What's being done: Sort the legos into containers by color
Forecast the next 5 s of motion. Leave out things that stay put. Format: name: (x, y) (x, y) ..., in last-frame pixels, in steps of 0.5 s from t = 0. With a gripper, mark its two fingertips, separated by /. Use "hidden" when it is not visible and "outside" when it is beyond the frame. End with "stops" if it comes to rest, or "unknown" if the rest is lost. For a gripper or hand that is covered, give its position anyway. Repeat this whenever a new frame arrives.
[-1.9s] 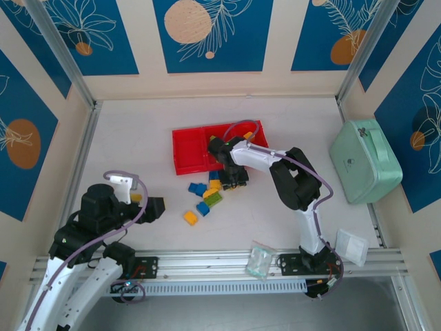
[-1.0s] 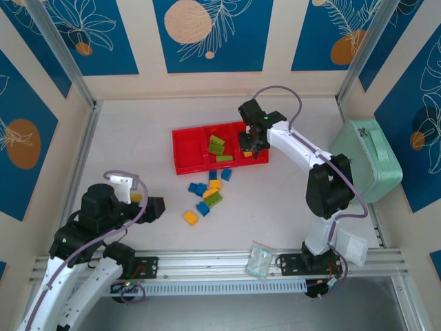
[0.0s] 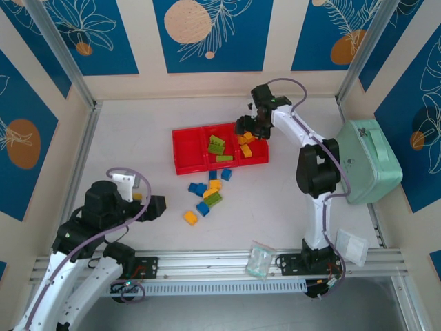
yellow lego brick: (190, 218) (190, 218) (190, 218) (190, 218) (189, 220) (187, 222) hidden hidden hidden hidden (253, 150)
robot's left gripper: (143, 196)/(165, 198) (159, 209)/(181, 209) (164, 223)/(185, 212) (177, 221)/(195, 208) (182, 224)/(194, 214) (181, 226)/(190, 219) (192, 202)/(199, 200) (223, 152)/(230, 153) (250, 142)/(256, 143) (245, 142)/(252, 143) (244, 141)/(257, 142)
robot's right gripper: (239, 134)/(256, 136) (254, 158)/(277, 161) (253, 164)/(274, 168) (251, 169)/(272, 173) (247, 171)/(266, 176) (246, 171)/(264, 176) (252, 169)/(270, 173) (267, 171)/(289, 176) (280, 180)/(304, 179) (278, 184)/(302, 182) (272, 188)/(295, 184)

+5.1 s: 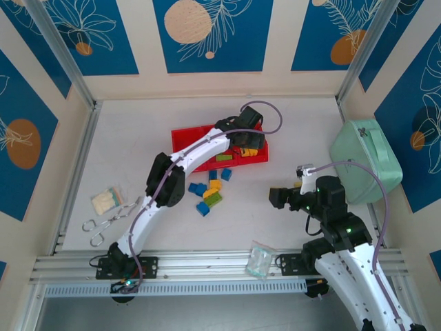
blue lego brick: (203, 208) (203, 208) (203, 208) (203, 208) hidden hidden hidden hidden hidden (178, 143) (181, 149)
robot's left gripper: (244, 140)/(258, 142) (240, 144)/(264, 152) (210, 197)/(230, 211) (196, 203)/(213, 215) (192, 207)/(204, 216) (198, 209)/(205, 215) (193, 192)/(201, 197) (201, 170)/(210, 172) (233, 143)/(242, 145) (208, 143)/(217, 143) (179, 147)/(189, 145)
robot's right gripper: (272, 188)/(295, 184) (272, 189)/(294, 184) (272, 188)/(295, 184) (272, 188)/(295, 185) (271, 189)/(294, 185) (269, 191)/(292, 186) (274, 188)/(299, 185) (283, 184)/(309, 184) (286, 183)/(313, 184) (286, 184)/(312, 185) (281, 187)/(307, 186)

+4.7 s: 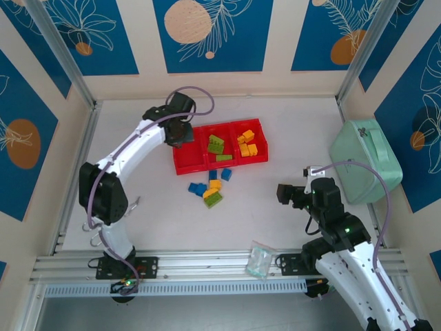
blue lego brick: (178, 143) (182, 152) (184, 157) hidden hidden hidden hidden hidden hidden (184, 157) (184, 157)
blue lego brick: (226, 174) (226, 174) (226, 174) (226, 174) (226, 174) (226, 174) (226, 175) (226, 177) (218, 169) (198, 147) (189, 144)
robot's left gripper: (178, 139)/(188, 138) (180, 151)/(192, 150) (176, 150)/(196, 148) (205, 163)/(228, 168) (222, 163)/(240, 169) (224, 168)/(238, 173) (220, 173)/(233, 178) (226, 175)/(232, 177) (224, 173)/(231, 176) (197, 141)/(205, 143) (184, 145)/(192, 146)
robot's right gripper: (283, 185)/(310, 185) (277, 189)/(302, 187) (274, 191)/(300, 187) (276, 190)/(302, 187) (280, 190)/(306, 188) (280, 190)/(307, 188) (280, 190)/(307, 188) (280, 190)/(307, 188) (279, 191)/(306, 188) (278, 192)/(305, 188) (273, 196)/(299, 190)

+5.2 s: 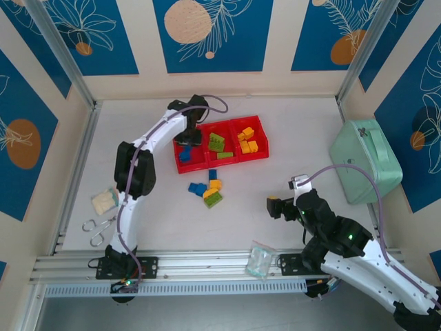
blue lego brick: (201, 190) (201, 190) (201, 190) (201, 190) (200, 191) (194, 197) (189, 203) (187, 205) (187, 206) (187, 208) (188, 204)
yellow lego brick: (215, 185) (215, 185) (215, 185) (215, 185) (214, 186) (209, 193) (205, 199) stops
curved yellow lego brick: (210, 193) (210, 193) (210, 193) (210, 193) (210, 195) (208, 201) (206, 208) stops
green lego brick: (213, 200) (213, 200) (213, 200) (213, 200) (213, 201) (213, 207) (212, 212) stops
robot's left gripper: (184, 145)/(191, 146) (185, 142)/(196, 143) (175, 158)/(196, 158) (196, 169)/(214, 175) (204, 178)/(214, 181) (207, 183)/(213, 185) (201, 193)/(207, 195) (177, 189)/(195, 195) (175, 195)/(191, 206) (182, 198)/(194, 207) (187, 207)/(194, 211)
robot's right gripper: (272, 197)/(298, 190) (267, 201)/(292, 191) (269, 200)/(294, 192) (274, 197)/(299, 192) (276, 194)/(302, 191) (277, 194)/(302, 192) (278, 196)/(303, 195) (278, 195)/(303, 195) (278, 195)/(303, 196) (281, 192)/(305, 195) (279, 191)/(303, 195)

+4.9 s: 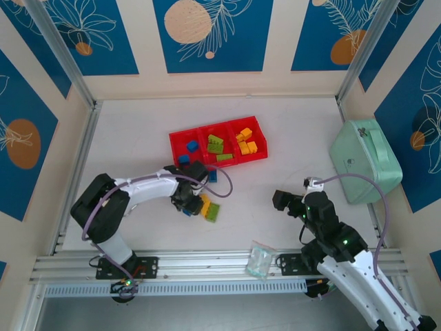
blue lego brick: (188, 209) (187, 190) (187, 171) (188, 160) (192, 159) (195, 155) stops
robot's left gripper: (187, 206)/(195, 211) (192, 204)/(198, 207) (194, 154)/(201, 157) (186, 158)/(193, 158) (184, 157)/(199, 156) (179, 144)/(203, 141) (150, 160)/(175, 160) (139, 193)/(164, 195) stops
robot's right gripper: (279, 191)/(303, 195) (280, 190)/(303, 195) (281, 184)/(305, 188) (283, 184)/(307, 188) (283, 185)/(307, 189) (269, 176)/(291, 183) (213, 173)/(237, 175) (198, 177)/(219, 175) (207, 181)/(223, 176) (211, 180)/(222, 176) (211, 183)/(217, 180)

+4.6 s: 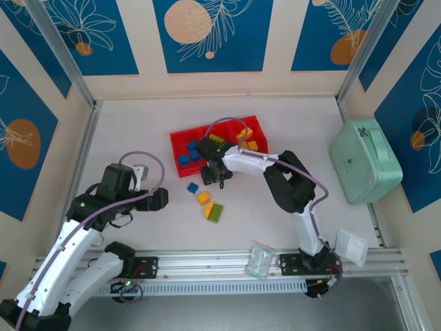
robot's left gripper: (139, 195)/(164, 195) (138, 195)/(163, 194) (135, 194)/(160, 192) (135, 194)/(159, 192) (134, 192)/(158, 191) (134, 192)/(158, 190) (156, 196)/(178, 192) (176, 180)/(194, 184) (185, 182)/(198, 186) (188, 184)/(200, 189) (189, 185)/(200, 189)
robot's right gripper: (210, 180)/(222, 176) (211, 185)/(217, 182) (208, 182)/(214, 179) (181, 144)/(187, 144) (179, 145)/(187, 145) (173, 147)/(193, 147) (207, 151)/(230, 148) (258, 169)/(282, 173) (271, 174)/(292, 182) (274, 177)/(295, 186) (273, 178)/(294, 188)

